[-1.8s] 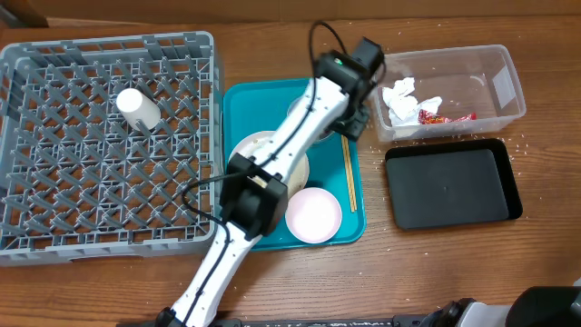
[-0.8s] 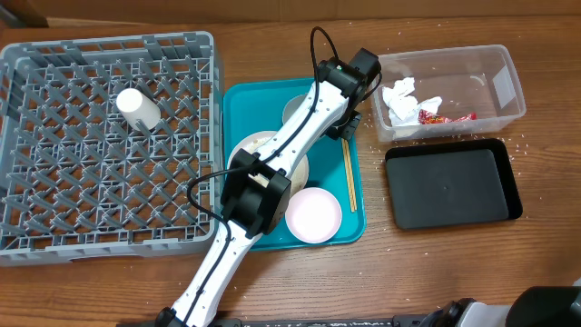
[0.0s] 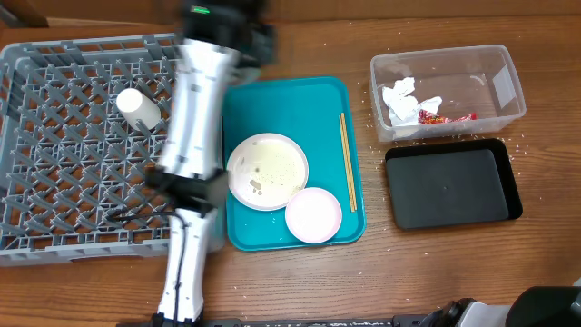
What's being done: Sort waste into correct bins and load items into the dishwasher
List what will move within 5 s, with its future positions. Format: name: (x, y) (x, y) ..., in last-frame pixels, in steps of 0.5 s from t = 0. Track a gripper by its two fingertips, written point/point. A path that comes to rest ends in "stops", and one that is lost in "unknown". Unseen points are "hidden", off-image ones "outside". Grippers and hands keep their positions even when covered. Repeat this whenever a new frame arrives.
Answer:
grey bowl: (237, 64) (160, 89) (118, 114) (133, 123) (139, 125) (134, 142) (129, 159) (128, 161) hidden (128, 161) (128, 161)
robot's left gripper: (256, 59)/(256, 59) (143, 61)/(143, 61) (131, 101)/(131, 101) (129, 112)/(129, 112) (133, 115)/(133, 115) (125, 127)/(126, 122) (67, 170)/(80, 154) (130, 115)/(130, 115) (273, 132)/(300, 137) (323, 207)/(347, 221) (318, 226)/(333, 238)

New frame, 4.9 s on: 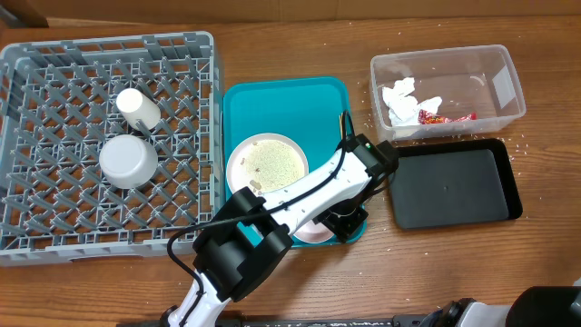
pink bowl: (313, 215) (314, 215) (315, 208) (331, 173) (266, 87) (148, 32) (97, 37) (94, 53) (86, 61) (85, 61) (86, 66)
robot's left gripper: (317, 223)/(337, 239) (324, 223)/(335, 233) (333, 223)/(337, 226) (349, 207)/(349, 207) (296, 80)/(296, 80) (146, 14)/(146, 14) (87, 24)/(87, 24) (92, 49)/(92, 49) (74, 56)/(74, 56) (80, 53)/(80, 53) (87, 60)/(87, 60)

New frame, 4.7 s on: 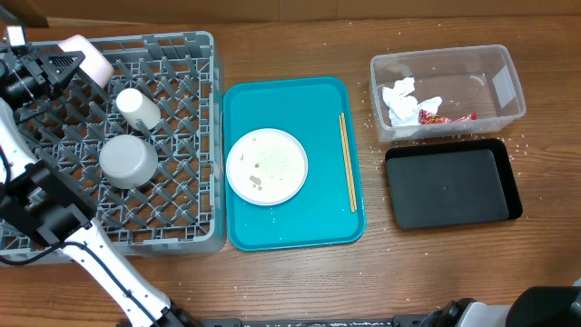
pink bowl: (87, 60) (85, 70) (83, 80) (83, 88) (84, 94) (87, 99) stops
robot's left gripper: (82, 54)/(82, 54) (87, 62)/(87, 62) (69, 113)/(71, 101) (33, 76)/(33, 76) (79, 73)/(79, 73) (78, 100)/(78, 100) (58, 83)/(69, 74) (37, 90)/(78, 54) stops
robot's right gripper: outside outside outside outside outside outside outside outside (574, 58)/(577, 110) (341, 99)/(361, 103) (293, 160)/(314, 160)

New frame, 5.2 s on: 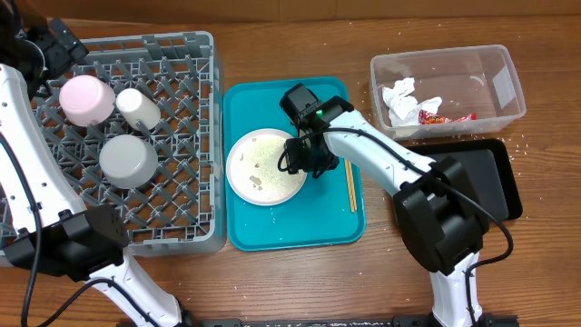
pale pink plate: (267, 167) (272, 168) (286, 171) (299, 171) (299, 171) (299, 171) (299, 171) (297, 175) (299, 173) (294, 166) (294, 166)
rice and food scraps: (271, 164) (276, 166) (291, 169) (303, 169) (303, 169) (303, 169) (304, 169) (302, 172) (304, 170) (300, 164) (300, 164)
robot's right gripper: (293, 168)/(316, 166) (308, 171)/(321, 170) (329, 168)/(343, 168) (325, 135)/(344, 133) (249, 186)/(286, 164) (267, 203)/(288, 188) (266, 214)/(279, 203) (272, 206)/(273, 205) (271, 199)/(271, 199) (267, 188)/(267, 188) (264, 191)/(266, 190)

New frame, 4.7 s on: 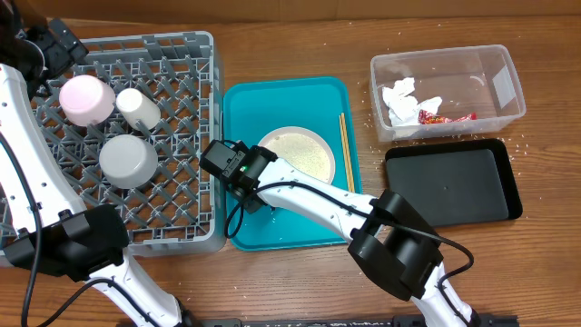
pale pink plate: (294, 165) (294, 167) (298, 165) (304, 161) (312, 148) (330, 117) (381, 125) (431, 133) (467, 139) (481, 140) (484, 140)
rice and food scraps: (300, 163) (300, 164) (303, 163) (308, 159) (316, 149) (333, 121) (381, 132) (428, 144) (461, 152) (473, 157) (478, 166)
robot's right gripper: (265, 187)/(265, 187) (262, 193)/(266, 190) (267, 191)/(267, 191) (276, 183)/(276, 183) (284, 172)/(284, 172) (298, 140)/(298, 140) (361, 95)/(361, 95) (433, 92)/(433, 92) (458, 96)/(458, 96) (480, 100)/(480, 100) (483, 98)/(483, 98)

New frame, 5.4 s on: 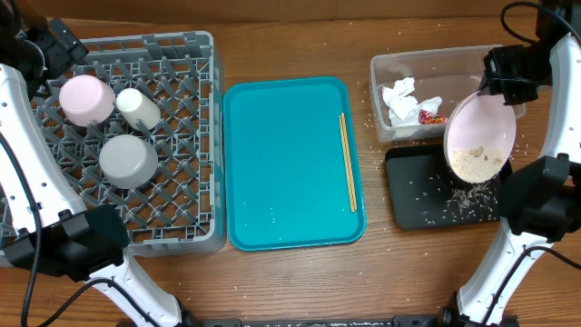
pale pink plate: (479, 137) (482, 140) (488, 133) (476, 130) (470, 125) (477, 121) (482, 120) (486, 123) (490, 126) stops
rice and food scraps: (475, 169) (476, 176) (480, 182) (474, 183) (470, 184) (469, 186) stops
robot's right gripper: (479, 94)/(479, 94) (488, 96)/(488, 96) (493, 89)/(493, 89) (482, 87)/(482, 87) (479, 81)/(479, 81) (489, 76)/(489, 76) (497, 71)/(497, 71) (504, 70)/(504, 70) (515, 77)/(515, 77) (515, 86)/(515, 86) (516, 84)/(516, 84)

